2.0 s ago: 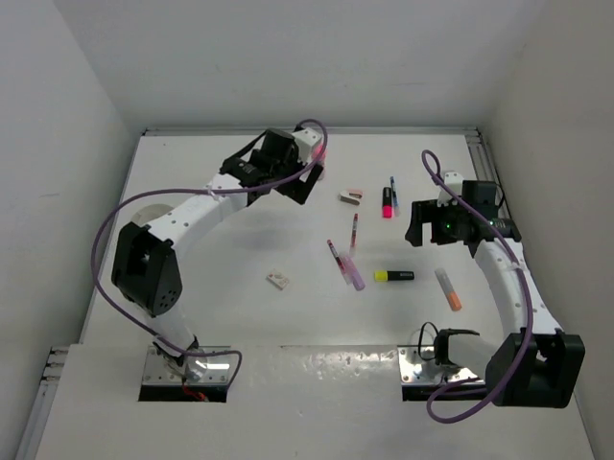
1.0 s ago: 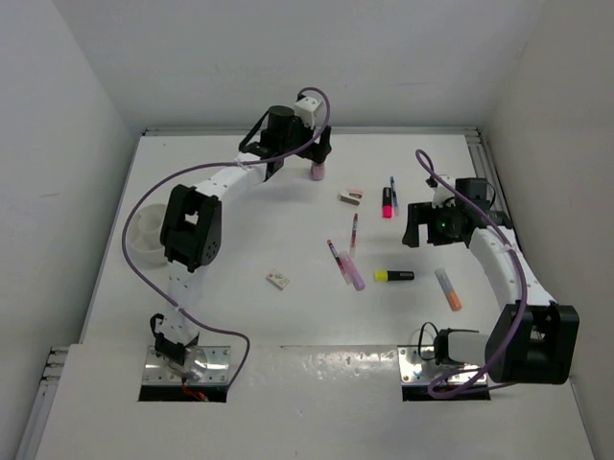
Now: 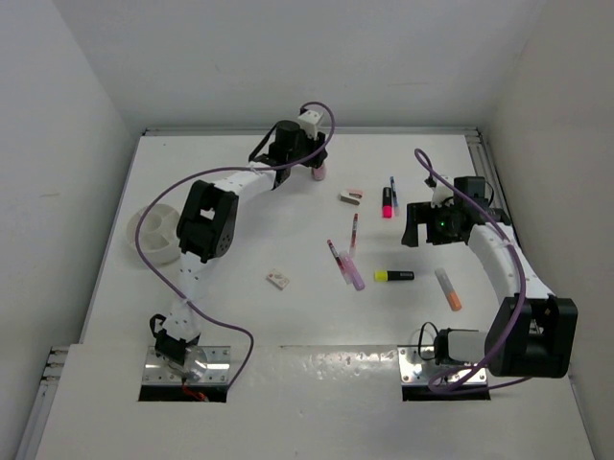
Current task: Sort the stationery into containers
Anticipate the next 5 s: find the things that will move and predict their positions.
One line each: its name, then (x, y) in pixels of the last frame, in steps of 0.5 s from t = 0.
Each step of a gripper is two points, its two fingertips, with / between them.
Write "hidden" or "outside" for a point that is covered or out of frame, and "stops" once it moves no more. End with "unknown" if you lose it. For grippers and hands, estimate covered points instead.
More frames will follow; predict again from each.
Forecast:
pink-capped bottle: (319, 162) hidden hidden (133, 207) (143, 213) (150, 217) (156, 226) stops
robot's left gripper: (313, 147)/(325, 152) (253, 125)/(268, 129) (121, 172)/(140, 169) (112, 190)/(130, 183) (124, 194)/(141, 188) (136, 203)/(153, 197) (135, 194)/(168, 187) (185, 152)/(212, 172) (267, 236)/(267, 265) (282, 250)/(274, 274) (293, 261)/(283, 284)
robot's right gripper: (404, 240)/(433, 237) (403, 236)/(432, 231) (389, 231)/(417, 223) (385, 227)/(412, 217) (387, 228)/(414, 217) (388, 229)/(415, 218) (392, 232)/(419, 221) (396, 235)/(417, 224) (396, 253)/(417, 241) (399, 251)/(421, 242) (411, 232)/(434, 228)

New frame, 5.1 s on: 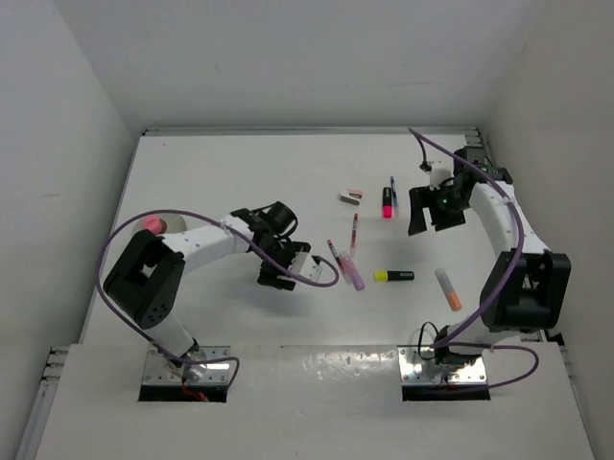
small white eraser: hidden hidden hidden hidden (192, 212) (182, 223) (177, 232) (179, 237) (179, 237) hidden (179, 237)
robot's left gripper: (292, 264)/(281, 287) (285, 267)/(277, 289) (287, 270)/(282, 284) (264, 210)/(267, 219) (202, 199)/(209, 205) (183, 214)/(191, 219) (173, 216)/(182, 220) (167, 208)/(188, 218) (222, 186)/(236, 204) (305, 157)/(313, 176) (336, 164)/(342, 185)
robot's right gripper: (411, 232)/(434, 229) (411, 225)/(435, 221) (411, 225)/(434, 221) (402, 222)/(425, 217) (393, 210)/(415, 205) (390, 201)/(412, 196) (388, 200)/(410, 195) (386, 202)/(408, 197) (415, 229)/(433, 225) (427, 233)/(449, 231) (426, 222)/(449, 220)

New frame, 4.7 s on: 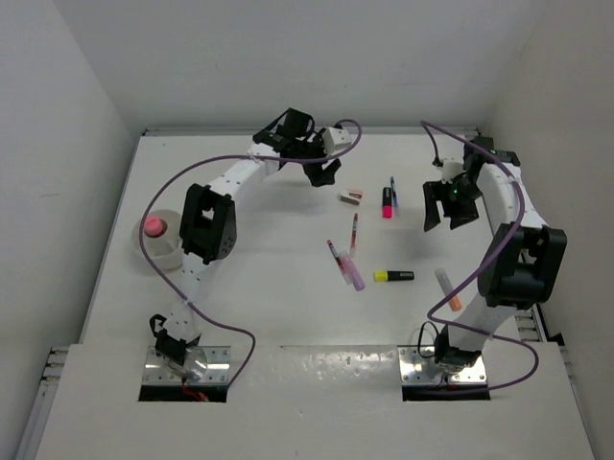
pink mini stapler: (351, 196) (351, 196) (351, 196) (352, 198) (334, 186) (334, 170) (335, 173) (337, 177) (336, 180) (336, 183) (327, 186)
robot's left gripper: (327, 161)/(333, 181) (342, 173)/(348, 193) (349, 185)/(355, 203) (350, 195)/(352, 204) (331, 183)/(334, 193) (337, 163)/(341, 174) (339, 171)/(343, 182) (337, 171)/(340, 183) (335, 169)/(339, 186) (313, 161)/(323, 184) (301, 158)/(305, 174)
robot's right gripper: (427, 229)/(449, 227) (426, 222)/(449, 220) (425, 222)/(449, 220) (402, 214)/(427, 213) (373, 195)/(390, 202) (348, 170)/(359, 179) (347, 171)/(354, 177) (346, 177)/(348, 179) (344, 179)/(346, 180) (344, 184)/(346, 185) (340, 190)/(342, 189)

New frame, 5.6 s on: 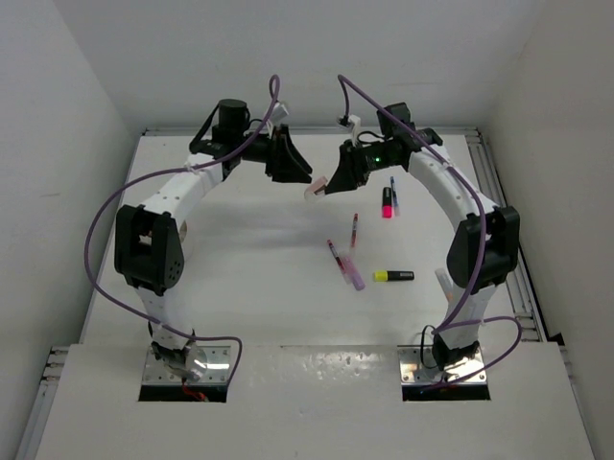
pink mini stapler: (316, 189) (313, 187) (304, 187) (287, 189) (266, 192) (200, 221) (169, 241) (172, 236) (174, 233) (176, 234) (179, 233)
robot's left gripper: (312, 171)/(311, 179) (313, 176)/(313, 183) (313, 181)/(314, 189) (312, 187)/(313, 190) (264, 188)/(268, 193) (195, 220)/(202, 223) (165, 234)/(174, 235) (169, 228)/(178, 229) (170, 223)/(179, 224) (166, 223)/(183, 225) (173, 189)/(191, 192)
robot's right gripper: (326, 190)/(328, 187) (323, 187)/(325, 184) (321, 186)/(323, 183) (321, 186)/(322, 184) (323, 185)/(334, 177) (340, 195)/(354, 191) (338, 192)/(352, 188) (337, 193)/(351, 189) (338, 192)/(352, 188) (338, 192)/(352, 189) (343, 208)/(356, 202)

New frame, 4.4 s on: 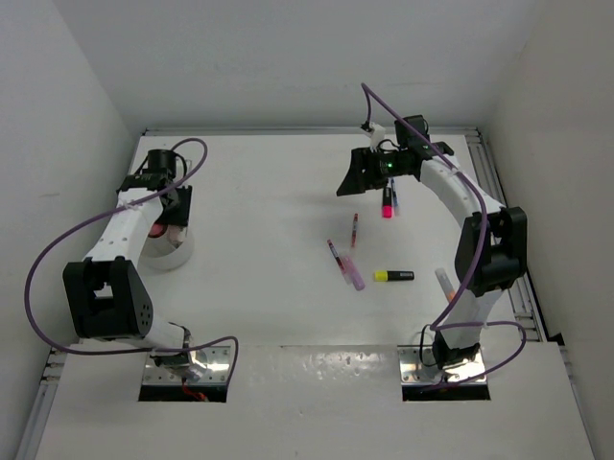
purple highlighter: (352, 271) (352, 271) (352, 271) (352, 271) (353, 271) (356, 269) (352, 268) (334, 255) hidden hidden hidden
robot's left gripper: (167, 223)/(182, 225) (170, 196)/(188, 198) (174, 183)/(196, 186) (176, 196)/(198, 199) (173, 203)/(195, 206) (172, 206)/(194, 208) (189, 194)/(210, 204) (284, 204)/(281, 225) (317, 228)/(306, 242) (319, 235)/(303, 251) (315, 241)/(308, 248)
robot's right gripper: (338, 192)/(352, 189) (342, 200)/(356, 195) (351, 256)/(359, 251) (352, 265)/(362, 258) (347, 269)/(356, 263) (352, 267)/(358, 263) (350, 271)/(354, 268) (329, 252)/(332, 250) (307, 230)/(310, 231) (299, 224)/(301, 225) (295, 222)/(297, 224)

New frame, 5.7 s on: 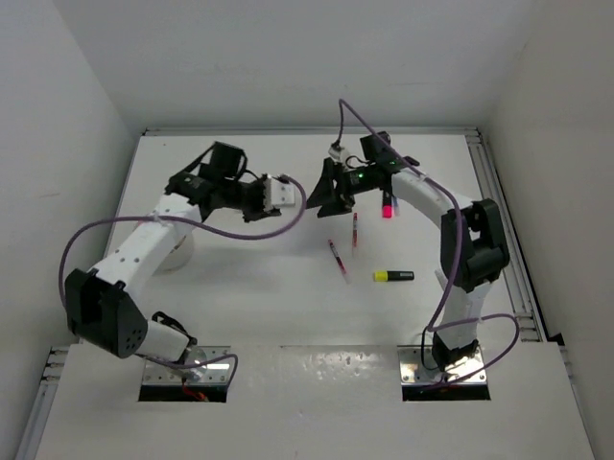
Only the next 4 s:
pink mini stapler: hidden (179, 233) (179, 233) (179, 233) (179, 232) (172, 223) hidden hidden hidden
purple highlighter: hidden hidden (165, 240) (166, 242) (167, 243) (176, 223) (189, 194) (206, 172) (220, 158)
robot's left gripper: (281, 205)/(281, 213) (203, 189)/(209, 195) (183, 216)/(188, 222) (184, 228)/(187, 233) (187, 224)/(190, 229) (197, 212)/(200, 218) (205, 173)/(209, 178) (210, 137)/(215, 138) (220, 125)/(224, 124)
robot's right gripper: (307, 206)/(318, 214) (341, 198)/(352, 205) (343, 204)/(355, 211) (346, 208)/(358, 214) (346, 210)/(360, 216) (345, 211)/(359, 217) (334, 193)/(345, 195) (290, 157)/(298, 156) (237, 159)/(243, 159)

